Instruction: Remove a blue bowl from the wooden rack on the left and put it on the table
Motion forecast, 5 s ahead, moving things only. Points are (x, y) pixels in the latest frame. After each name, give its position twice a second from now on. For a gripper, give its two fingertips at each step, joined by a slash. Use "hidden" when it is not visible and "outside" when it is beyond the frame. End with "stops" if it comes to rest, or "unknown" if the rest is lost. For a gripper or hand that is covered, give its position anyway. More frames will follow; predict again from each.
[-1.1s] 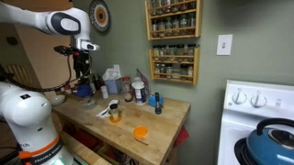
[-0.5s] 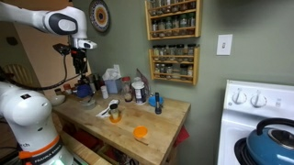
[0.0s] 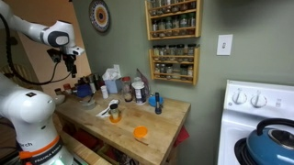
small dark blue bowl: (83, 89) (83, 89) (83, 89) (84, 89) (85, 89) (82, 88) (82, 83) (92, 82) (98, 83) (105, 89) (109, 94)
gripper: (75, 78)/(70, 72) (75, 81)/(72, 75) (72, 88)/(73, 82) (78, 94)/(80, 88) (82, 93)/(83, 91) (81, 91)/(81, 91) (81, 85)/(81, 85) (91, 83)/(91, 83) (95, 85)/(95, 84) (102, 93)/(103, 92) (105, 93)/(105, 93)

